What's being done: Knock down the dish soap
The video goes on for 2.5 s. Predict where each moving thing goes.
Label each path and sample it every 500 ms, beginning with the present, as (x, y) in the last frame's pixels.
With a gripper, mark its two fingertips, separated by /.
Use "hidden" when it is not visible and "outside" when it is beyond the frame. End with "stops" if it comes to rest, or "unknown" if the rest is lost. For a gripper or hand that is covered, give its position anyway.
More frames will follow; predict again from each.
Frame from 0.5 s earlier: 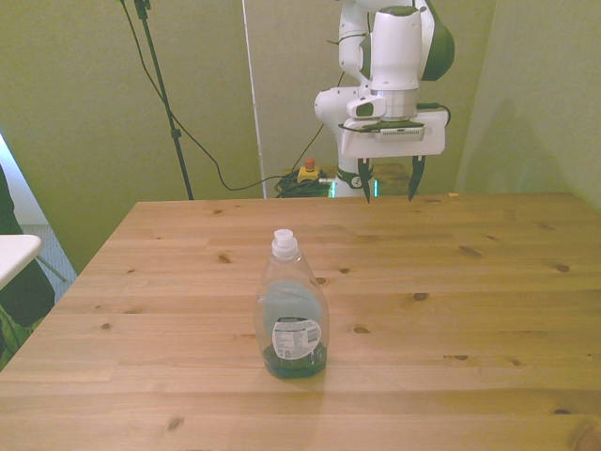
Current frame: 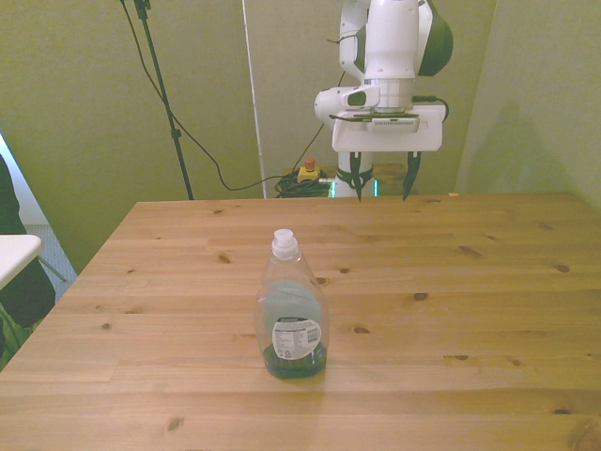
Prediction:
clear dish soap bottle: (291, 313) (291, 313) (291, 313) (291, 313) (292, 327) (299, 440)
robot gripper: (361, 201)/(404, 201) (332, 209)/(375, 210) (304, 231)/(330, 233) (273, 254)/(277, 255) (280, 296)/(284, 297) (314, 343)/(317, 343)

